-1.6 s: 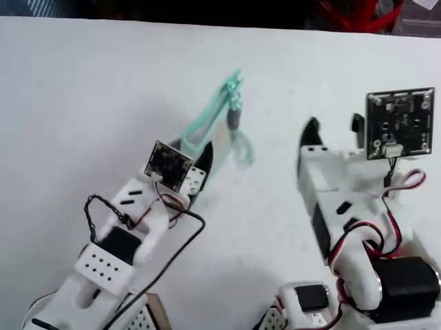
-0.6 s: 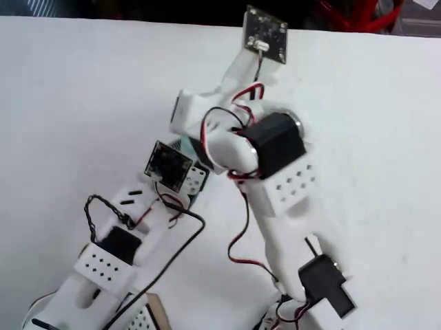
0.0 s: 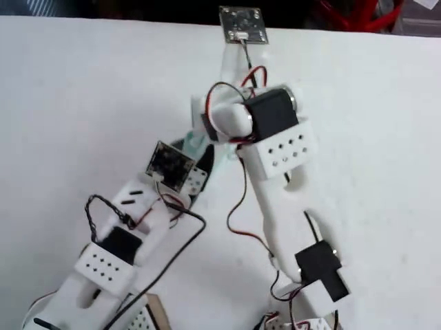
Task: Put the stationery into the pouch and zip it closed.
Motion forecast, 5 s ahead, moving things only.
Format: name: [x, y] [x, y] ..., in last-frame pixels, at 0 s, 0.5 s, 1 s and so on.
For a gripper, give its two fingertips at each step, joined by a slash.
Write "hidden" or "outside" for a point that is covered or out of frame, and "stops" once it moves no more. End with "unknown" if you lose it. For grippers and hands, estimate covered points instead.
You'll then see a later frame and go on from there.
clear pouch with teal zipper: [214, 129] [228, 123] [243, 117] [230, 153] [233, 167] [229, 162] [224, 157] [198, 145] [191, 144] stops
left gripper: [204, 137]/[213, 143] [180, 135]/[204, 147] [155, 134]/[195, 152] [169, 131]/[206, 165] [178, 138]/[214, 175] [188, 155]/[211, 182] [194, 165]/[205, 180] [180, 145]/[191, 148] [178, 143]/[190, 144] [181, 144]/[192, 147] [182, 145]/[193, 147]
right gripper: [220, 107]/[230, 107] [226, 111]/[234, 107] [232, 115]/[238, 107] [224, 157]/[227, 147] [234, 175]/[237, 163] [228, 179]/[231, 159] [223, 183]/[231, 142] [236, 146]/[282, 101] [212, 124]/[258, 94] [177, 108]/[214, 93] [181, 108]/[208, 97]

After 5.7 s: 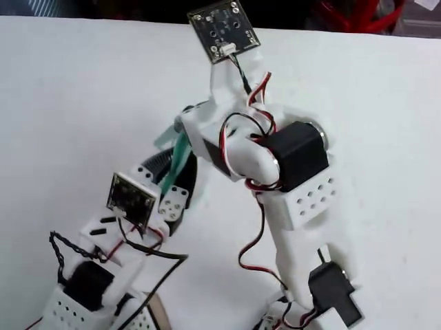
right gripper: [185, 108]/[199, 104] [194, 108]/[208, 102] [208, 105]/[224, 98] [247, 90]/[265, 84] [214, 99]/[240, 87] [176, 111]/[208, 94] [187, 108]/[212, 96] [199, 104]/[216, 97] [195, 108]/[214, 99] [187, 114]/[210, 100] [179, 116]/[198, 105]

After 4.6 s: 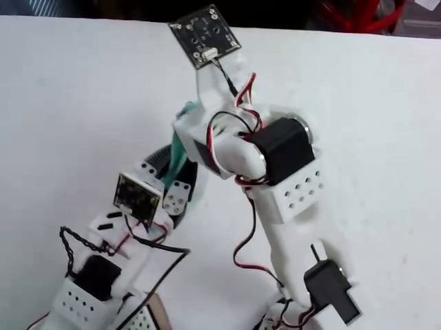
right gripper: [185, 115]/[209, 100] [177, 116]/[195, 106] [175, 115]/[189, 107] [176, 108]/[188, 101] [182, 102]/[193, 95] [184, 100]/[218, 93] [176, 103]/[202, 96] [177, 101]/[191, 95] [192, 96]/[206, 91] [212, 89]/[235, 84] [188, 100]/[222, 94]

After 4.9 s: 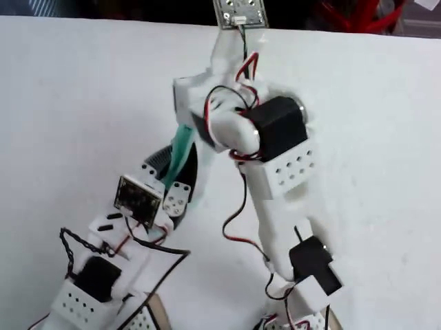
clear pouch with teal zipper: [191, 142] [191, 143] [192, 143] [191, 143] [188, 142] [188, 142] [191, 142] [191, 142] [187, 142] [182, 140] [187, 143]
left gripper: [182, 142]/[194, 142] [182, 142]/[195, 142] [184, 142]/[196, 143] [183, 142]/[196, 143] [180, 141]/[193, 142] [179, 141]/[192, 141] [181, 141]/[193, 142] [181, 142]/[194, 142] [178, 140]/[190, 140] [174, 139]/[185, 139] [180, 141]/[192, 142]
right gripper: [188, 99]/[223, 93] [185, 102]/[215, 97] [183, 106]/[209, 100] [180, 106]/[202, 101] [172, 103]/[189, 97] [174, 96]/[188, 91] [199, 92]/[212, 86] [194, 95]/[225, 89] [180, 98]/[211, 94] [172, 101]/[188, 96] [168, 109]/[186, 101]

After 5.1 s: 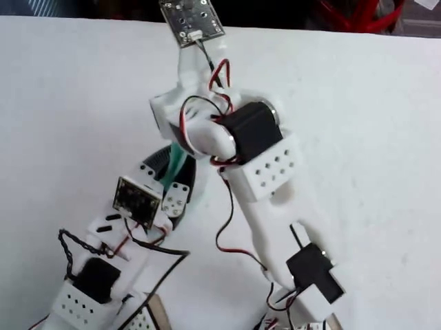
clear pouch with teal zipper: [188, 143] [201, 149] [203, 151] [197, 150] [197, 149] [198, 149] [200, 150] [202, 150] [205, 149] stops
left gripper: [181, 142]/[194, 143] [193, 148]/[205, 152] [195, 151]/[207, 154] [189, 148]/[202, 151] [189, 147]/[201, 151] [190, 148]/[203, 151] [192, 149]/[205, 153] stops
right gripper: [167, 110]/[186, 102] [192, 115]/[212, 107] [197, 122]/[218, 113] [184, 124]/[209, 115] [183, 121]/[204, 113] [184, 120]/[202, 113] [186, 121]/[201, 114] [187, 122]/[201, 115] [202, 115]/[215, 108] [217, 108]/[236, 95] [227, 105]/[263, 76]

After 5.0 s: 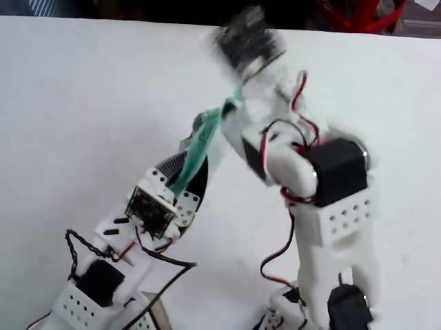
clear pouch with teal zipper: [205, 146] [204, 146] [205, 149] [203, 152] [199, 149] [198, 146] [202, 142] [219, 161] [229, 173] stops
left gripper: [196, 151]/[207, 154] [194, 150]/[206, 153] [196, 153]/[207, 157] [196, 154]/[208, 158] [192, 149]/[205, 153] [192, 145]/[204, 148] [195, 145]/[207, 148] [210, 162]/[220, 167] [219, 173]/[227, 179] stops
right gripper: [227, 105]/[263, 76] [212, 113]/[235, 50] [208, 124]/[220, 79] [206, 136]/[211, 103] [201, 126]/[207, 105] [196, 122]/[203, 105] [214, 104]/[223, 86] [218, 141]/[225, 95] [224, 167]/[225, 110] [230, 179]/[223, 133] [233, 172]/[226, 148]

